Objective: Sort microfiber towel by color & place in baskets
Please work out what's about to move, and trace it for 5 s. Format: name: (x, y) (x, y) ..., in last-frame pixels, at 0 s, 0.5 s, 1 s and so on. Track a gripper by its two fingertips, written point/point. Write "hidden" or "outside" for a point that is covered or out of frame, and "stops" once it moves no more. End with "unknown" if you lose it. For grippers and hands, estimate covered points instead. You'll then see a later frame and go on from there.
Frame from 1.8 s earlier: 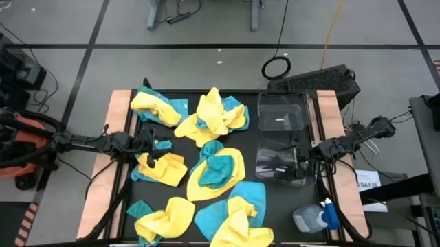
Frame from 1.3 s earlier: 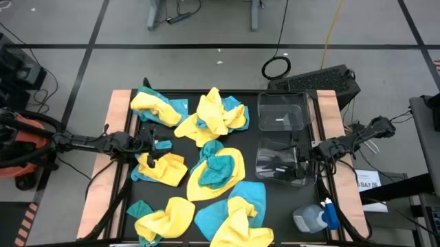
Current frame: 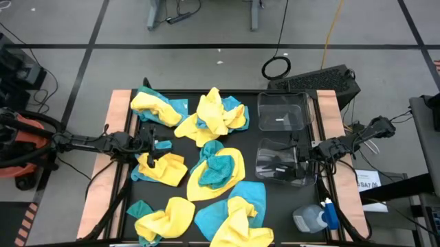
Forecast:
teal microfiber towel: (217, 172) (217, 172) (217, 172) (217, 172) (217, 172) (217, 172) (223, 169) (250, 155) (272, 152) (282, 160) (288, 165)
robot's right gripper: (275, 162)/(274, 151) (275, 161)/(274, 150) (294, 152)/(290, 139) (264, 189)/(257, 176) (230, 188)/(223, 177) (223, 172)/(218, 163) (227, 166)/(227, 165) (262, 146)/(262, 145) (287, 144)/(287, 144) (291, 156)/(291, 156) (288, 162)/(288, 161)

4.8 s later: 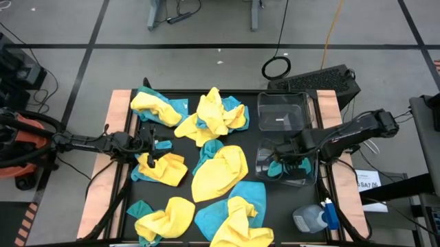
robot's left gripper: (174, 139)/(174, 150) (174, 139)/(174, 150) (174, 139)/(174, 150) (174, 139)/(174, 150) (174, 139)/(174, 150) (174, 139)/(174, 150) (174, 138)/(174, 149) (172, 133)/(172, 142) (168, 125)/(168, 134) (171, 131)/(169, 140) (180, 136)/(177, 146)
robot's right gripper: (290, 161)/(290, 161) (287, 165)/(287, 160) (288, 167)/(287, 155) (282, 165)/(280, 153) (274, 168)/(270, 155) (267, 182)/(261, 169) (263, 199)/(254, 187) (255, 211)/(246, 200) (250, 218)/(240, 209) (246, 216)/(236, 207) (245, 217)/(237, 208)

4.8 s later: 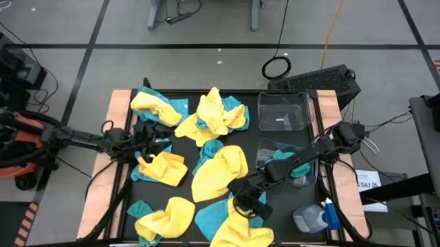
yellow microfiber towel: (241, 228) (241, 228) (243, 225) (246, 213) (252, 156) (283, 99) (286, 97) (280, 108) (279, 112) (278, 115) (279, 116)
robot's left gripper: (176, 134)/(173, 144) (191, 141)/(188, 152) (207, 151)/(204, 163) (214, 154)/(212, 166) (226, 156)/(224, 168) (231, 157)/(229, 169) stops
robot's right gripper: (246, 217)/(236, 208) (243, 214)/(239, 210) (242, 205)/(242, 205) (247, 183)/(247, 183) (264, 135)/(264, 135) (299, 82)/(299, 82) (301, 82)/(301, 82) (294, 84)/(294, 84) (288, 94)/(288, 94) (286, 106)/(286, 105) (283, 112)/(285, 107)

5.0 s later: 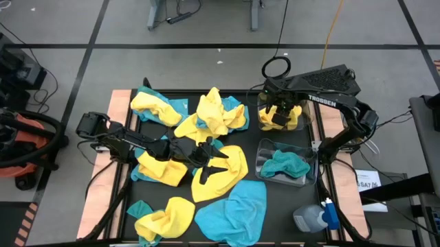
yellow microfiber towel: (219, 174) (219, 174) (219, 174) (220, 174) (221, 174) (223, 173) (227, 173) (228, 172) (230, 172) (230, 170) (231, 165)
robot's left gripper: (229, 158)/(228, 170) (229, 158)/(228, 170) (228, 159)/(227, 171) (220, 166)/(219, 177) (217, 170)/(216, 181) (220, 175)/(220, 180) (226, 176)/(226, 177) (225, 168)/(225, 169) (226, 167)/(226, 168) (226, 168)/(226, 169) (223, 161)/(223, 169)
robot's right gripper: (283, 112)/(285, 107) (283, 113)/(287, 105) (281, 115)/(285, 106) (275, 130)/(275, 120) (276, 142)/(273, 131) (277, 148)/(273, 137) (276, 153)/(272, 141) (270, 162)/(264, 149) (251, 169)/(244, 152) (239, 168)/(235, 157) (240, 157)/(240, 157)

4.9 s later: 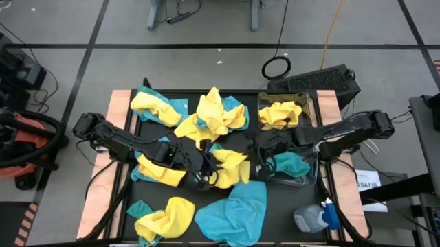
yellow microfiber towel: (229, 168) (238, 154) (251, 121) (271, 106) (276, 110) (278, 116) stops
robot's left gripper: (224, 164)/(224, 168) (222, 155)/(223, 172) (223, 159)/(223, 175) (226, 165)/(226, 180) (226, 165)/(226, 180) (225, 165)/(226, 180) (224, 164)/(224, 179) (219, 163)/(219, 178) (215, 161)/(216, 176) (214, 161)/(215, 175) (212, 163)/(213, 177)
robot's right gripper: (239, 159)/(239, 158) (248, 141)/(248, 141) (265, 108)/(265, 108) (286, 87)/(286, 87) (281, 103)/(281, 103) (275, 115)/(275, 115) (274, 119)/(274, 119) (275, 121)/(277, 116) (278, 116)/(282, 107) (276, 114)/(280, 108) (275, 121)/(276, 120)

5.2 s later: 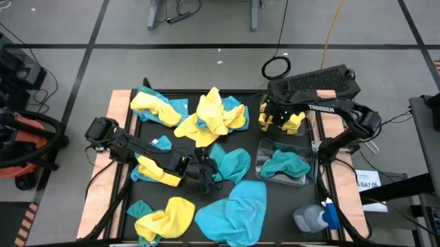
yellow microfiber towel: (163, 168) (163, 168) (163, 168) (164, 166) (166, 164) (169, 164) (172, 165) (181, 163) (194, 161) (207, 158) (212, 161)
robot's left gripper: (215, 162)/(216, 177) (219, 160)/(220, 175) (204, 166)/(205, 179) (172, 163)/(176, 177) (158, 162)/(162, 175) (164, 169)/(164, 171) (167, 161)/(167, 161) (185, 142)/(185, 142) (208, 135)/(208, 135) (213, 132)/(213, 132) (217, 131)/(217, 131)
robot's right gripper: (275, 124)/(275, 123) (277, 123)/(280, 118) (277, 123)/(281, 114) (276, 127)/(279, 117) (275, 131)/(278, 121) (276, 132)/(279, 122) (276, 133)/(279, 123) (262, 142)/(260, 130) (240, 149)/(237, 135) (222, 157)/(219, 144) (213, 164)/(209, 151)

